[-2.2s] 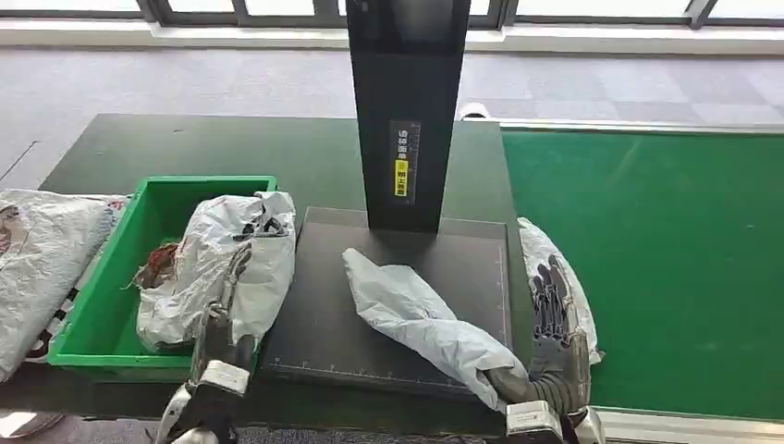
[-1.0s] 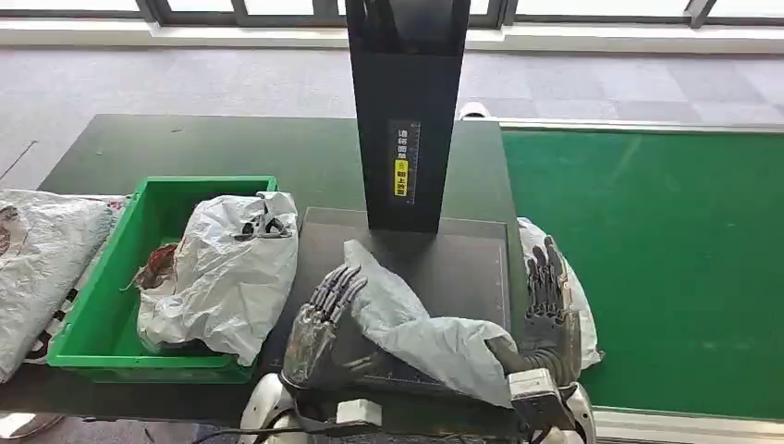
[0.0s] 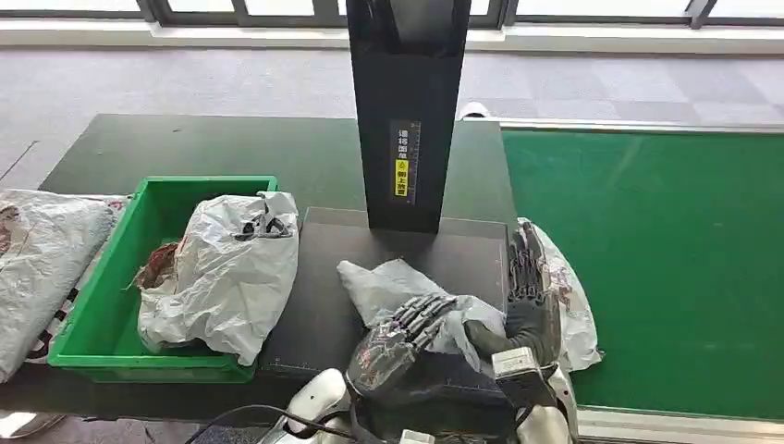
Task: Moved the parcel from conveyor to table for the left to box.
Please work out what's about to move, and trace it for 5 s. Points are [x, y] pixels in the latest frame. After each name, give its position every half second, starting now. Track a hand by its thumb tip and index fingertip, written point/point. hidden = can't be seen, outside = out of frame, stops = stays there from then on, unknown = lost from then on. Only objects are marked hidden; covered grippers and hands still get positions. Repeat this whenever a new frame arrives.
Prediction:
long grey plastic parcel: [425, 309] [441, 316] [392, 292] [306, 285] [241, 274] [118, 204] [129, 210] [149, 215] [164, 220] stops
crumpled white parcel with black marks: [222, 275] [222, 275] [218, 275] [181, 294] stops
left robot hand: [443, 378]/[453, 305] [463, 388]/[478, 358] [410, 321]/[420, 298] [343, 304]/[365, 280] [277, 282]/[295, 259] [134, 170]/[123, 146] [165, 167]/[152, 139] [198, 177]/[148, 127] [192, 218]/[150, 148] [129, 311]/[140, 218] [103, 369]/[126, 257]
right robot hand: [470, 325]/[529, 224] [467, 304]/[527, 211] [469, 321]/[527, 229] [474, 331]/[534, 234] [486, 338]/[549, 241] [500, 346]/[568, 251] [504, 351]/[575, 257] [501, 351]/[574, 261] [511, 349]/[587, 272] [549, 344]/[635, 288] [596, 349]/[687, 304]

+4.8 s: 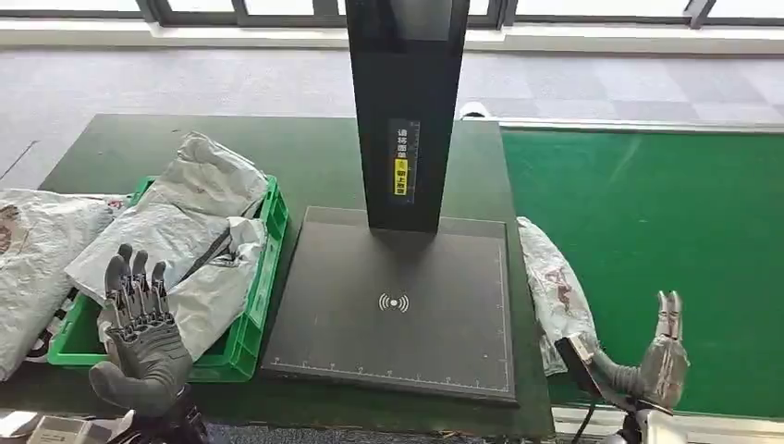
white parcel with red-brown stain: [559, 297] [559, 297] [557, 297] [556, 297] [552, 297] [545, 297] [540, 297] [536, 296] [532, 249] [519, 221] [459, 249]
left robot hand: [96, 372]/[116, 259] [114, 366]/[140, 254] [126, 356]/[145, 248] [138, 347]/[151, 243] [143, 346]/[151, 244] [140, 350]/[146, 246] [135, 351]/[138, 248] [127, 354]/[127, 251] [116, 364]/[118, 257] [114, 367]/[118, 258] [164, 333]/[165, 252]
right robot hand: [581, 342]/[675, 294] [620, 359]/[704, 318] [604, 355]/[672, 315] [589, 352]/[639, 312] [577, 350]/[606, 311] [563, 342]/[578, 320] [553, 335]/[564, 317] [542, 328]/[550, 312] [570, 329]/[576, 310] [644, 359]/[649, 334] [718, 382]/[712, 354]

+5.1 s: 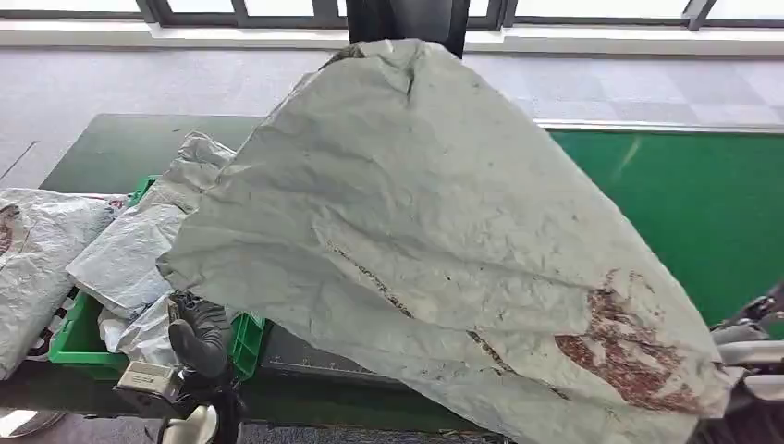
white parcel with red-brown stain: [447, 251] [441, 307] [457, 315] [463, 319] [448, 319] [432, 320] [421, 321] [421, 321] [421, 321] [423, 324] [432, 332]
left robot hand: [175, 326]/[175, 251] [183, 325]/[192, 233] [177, 340]/[184, 247] [174, 346]/[181, 253] [179, 346]/[180, 254] [184, 326]/[183, 239] [225, 313]/[223, 223] [375, 377]/[375, 284] [407, 390]/[414, 308] [424, 400]/[444, 344] [436, 409]/[455, 370]
right robot hand: [725, 381]/[717, 353] [533, 294]/[539, 277] [535, 322]/[544, 306] [535, 335]/[545, 319] [516, 337]/[524, 319] [484, 352]/[511, 298] [462, 366]/[501, 283] [472, 377]/[528, 257] [479, 384]/[541, 245] [468, 389]/[523, 235] [463, 386]/[517, 227]

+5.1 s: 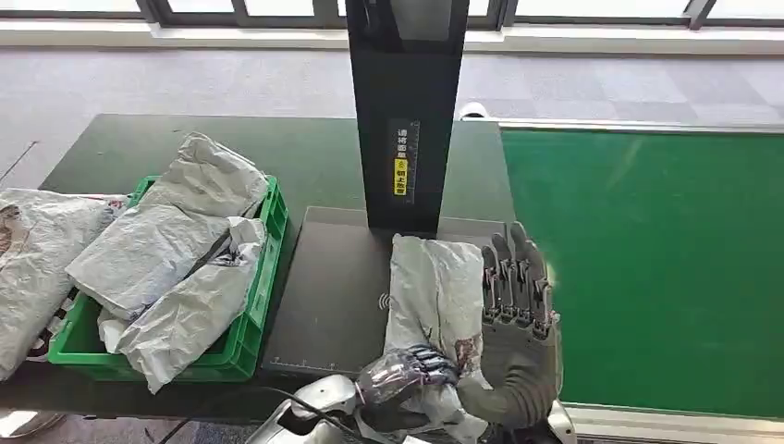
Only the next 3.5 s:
white parcel with red-brown stain: [434, 334] [427, 338] [326, 298] [141, 232] [158, 230] [176, 227] [191, 225] [196, 228]
left robot hand: [437, 411]/[456, 374] [425, 390]/[438, 358] [311, 358]/[317, 308] [170, 341]/[126, 276] [196, 297]/[154, 237] [222, 253]/[183, 198] [231, 222]/[186, 166] [183, 235]/[108, 163]
right robot hand: [462, 385]/[517, 226] [470, 376]/[529, 218] [475, 353]/[538, 207] [473, 335]/[544, 201] [470, 337]/[541, 203] [466, 338]/[537, 204] [465, 342]/[539, 207] [473, 351]/[560, 213]

